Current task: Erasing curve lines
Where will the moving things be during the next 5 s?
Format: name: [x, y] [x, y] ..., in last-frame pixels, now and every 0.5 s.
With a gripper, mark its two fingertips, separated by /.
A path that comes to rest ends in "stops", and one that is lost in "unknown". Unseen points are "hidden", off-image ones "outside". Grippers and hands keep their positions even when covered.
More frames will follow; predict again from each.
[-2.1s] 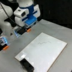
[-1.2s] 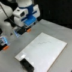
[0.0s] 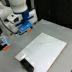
robot gripper: [21, 34]/[32, 28] [20, 37]/[31, 31] [20, 41]/[31, 34] [19, 46]/[29, 39] [17, 51]/[28, 44] [17, 55]/[28, 49] [17, 58]/[28, 52] [19, 61]/[29, 54] [21, 63]/[31, 55] [23, 65]/[32, 57] [24, 67]/[33, 58]

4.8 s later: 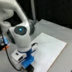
black whiteboard eraser: [27, 65] [27, 65] [27, 65] [27, 65] [27, 65] [27, 65] [27, 65] [25, 61] [23, 54] [25, 48] [29, 44]
robot gripper: [24, 66]/[33, 58] [24, 67]/[33, 59] [24, 68]/[33, 60] [23, 69]/[32, 61] [23, 69]/[31, 62] [24, 67]/[30, 63] [24, 66]/[29, 63] [23, 62]/[28, 59] [20, 56]/[26, 53] [22, 49]/[27, 46] [27, 45]/[32, 43]

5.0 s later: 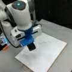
black whiteboard eraser: [29, 44] [32, 43] [35, 42] [36, 40] [38, 38] [38, 38] [37, 39] [37, 39] [36, 40] [36, 41] [37, 42]
robot gripper: [27, 45]/[32, 43] [30, 44]/[35, 42] [32, 43]/[37, 41] [34, 41]/[39, 39] [35, 39]/[40, 37] [35, 39]/[40, 37] [35, 40]/[40, 37] [34, 40]/[39, 38] [34, 41]/[39, 39] [34, 42]/[39, 40] [34, 43]/[39, 40]

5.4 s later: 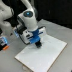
black whiteboard eraser: [37, 42] [37, 43] [37, 43] [36, 44] [37, 43] [40, 42] [43, 42] [45, 42] [47, 42] [49, 42] [51, 41]
robot gripper: [35, 43]/[39, 41] [35, 44]/[39, 42] [35, 44]/[39, 42] [34, 45]/[39, 42] [35, 44]/[39, 42] [38, 43]/[42, 40] [41, 43]/[45, 40] [43, 43]/[47, 41] [45, 43]/[49, 40] [47, 43]/[51, 40] [48, 42]/[52, 39]

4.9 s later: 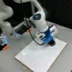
black whiteboard eraser: [50, 41] [52, 41] [55, 40] [55, 40] [51, 40] [46, 38] [42, 40] [37, 42] [32, 46] [27, 52] [23, 60]
robot gripper: [48, 42]/[52, 39] [50, 42]/[54, 39] [52, 41]/[56, 39] [53, 41]/[57, 38] [48, 41]/[53, 38] [44, 39]/[49, 37] [39, 41]/[44, 38] [34, 43]/[39, 40] [29, 47]/[34, 44] [24, 54]/[29, 50] [20, 62]/[26, 58]

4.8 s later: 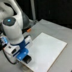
black whiteboard eraser: [23, 57] [22, 64] [24, 67] [24, 67] [25, 66] [26, 67] stops
robot gripper: [21, 59]/[26, 55] [20, 66]/[25, 62] [21, 69]/[26, 65] [22, 69]/[27, 65] [22, 69]/[27, 64] [23, 69]/[28, 65] [23, 69]/[28, 65] [22, 70]/[29, 63] [20, 69]/[29, 60] [20, 63]/[30, 54] [22, 58]/[33, 50]

